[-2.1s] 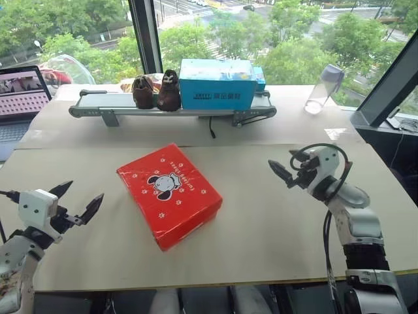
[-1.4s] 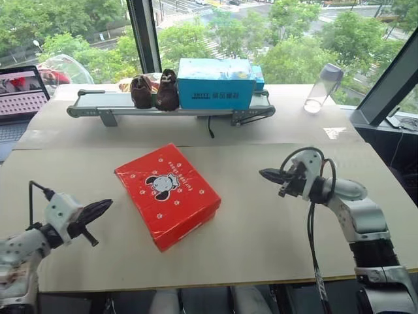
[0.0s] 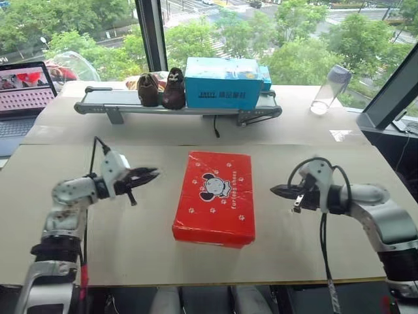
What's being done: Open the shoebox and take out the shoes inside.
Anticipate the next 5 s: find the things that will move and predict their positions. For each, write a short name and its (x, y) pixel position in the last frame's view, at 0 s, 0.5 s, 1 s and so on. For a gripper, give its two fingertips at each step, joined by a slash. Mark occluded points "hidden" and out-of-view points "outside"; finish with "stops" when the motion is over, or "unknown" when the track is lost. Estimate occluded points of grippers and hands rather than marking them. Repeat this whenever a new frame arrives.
red shoebox: (215, 199) (209, 198) (200, 197) (185, 197) (173, 196) stops
left gripper: (157, 168)/(160, 173) (138, 151)/(144, 174) (122, 143)/(127, 178) (95, 139)/(105, 181) (86, 141)/(98, 185) (117, 141)/(126, 178) (143, 142)/(148, 174) (146, 147)/(150, 179) (143, 149)/(148, 181) (136, 152)/(143, 183) (130, 152)/(137, 184)
right gripper: (270, 190)/(271, 188) (257, 190)/(258, 187) (229, 188)/(229, 186) (185, 172)/(186, 169) (162, 143)/(163, 140) (190, 162)/(191, 159) (213, 176)/(214, 173) (217, 169)/(218, 166) (211, 177)/(212, 174) (212, 186)/(214, 184) (210, 191)/(211, 189)

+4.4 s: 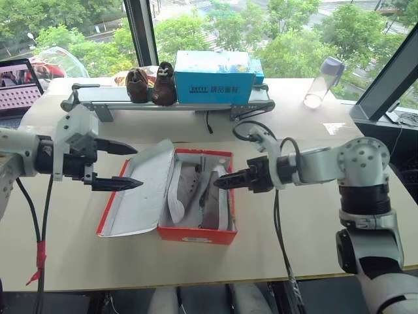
red shoebox: (173, 196) (173, 196) (171, 196) (171, 196) (171, 196) (176, 194) (181, 193) (184, 186) (186, 187) stops
grey sneaker with white sole: (216, 200) (214, 200) (216, 197) (216, 195) (215, 195) (216, 191) (219, 188) (218, 186) (224, 184) (245, 181) (276, 181)
grey sneaker with white sole: (184, 191) (182, 191) (181, 191) (181, 191) (181, 191) (185, 188) (188, 187) (190, 182) stops
left gripper: (138, 152)/(144, 183) (131, 152)/(138, 184) (126, 151)/(136, 183) (127, 145)/(137, 177) (126, 145)/(136, 176) (125, 146)/(135, 177) (125, 145)/(135, 177) (128, 144)/(138, 176) (128, 143)/(138, 175) (135, 141)/(144, 173) (147, 137)/(154, 168)
right gripper: (213, 184)/(214, 181) (210, 197)/(211, 194) (211, 169)/(212, 166) (183, 159)/(185, 156) (186, 165)/(187, 162) (191, 164)/(192, 161) (200, 157)/(201, 154) (203, 171)/(205, 168) (204, 171)/(206, 167) (228, 165)/(230, 161) (267, 164)/(269, 160)

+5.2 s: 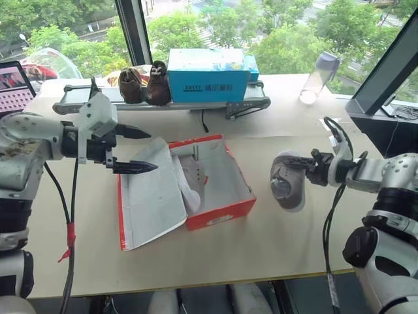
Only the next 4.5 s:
red shoebox: (186, 190) (186, 190) (192, 189) (191, 188) (189, 188) (187, 187) (189, 183) (189, 183) (191, 183) (193, 183)
grey sneaker with white sole: (288, 181) (305, 187) (312, 186) (313, 187) (312, 188) (312, 188) (312, 188) (313, 190) (317, 191) (318, 193)
grey sneaker with white sole: (190, 184) (190, 184) (197, 183) (197, 183) (195, 183) (198, 169) (241, 149) (291, 164) (287, 185) (283, 187)
left gripper: (152, 136)/(158, 167) (149, 137)/(155, 168) (145, 136)/(151, 167) (141, 137)/(148, 168) (138, 139)/(146, 170) (142, 137)/(150, 168) (152, 135)/(159, 166) (159, 137)/(165, 166) (148, 131)/(159, 156) (124, 117)/(145, 129)
right gripper: (283, 163)/(284, 160) (319, 155)/(320, 151) (223, 148)/(225, 145) (191, 156)/(193, 152) (183, 165)/(185, 161) (194, 148)/(196, 144) (237, 125)/(239, 121) (287, 139)/(289, 135) (284, 157)/(291, 151) (287, 149)/(308, 137)

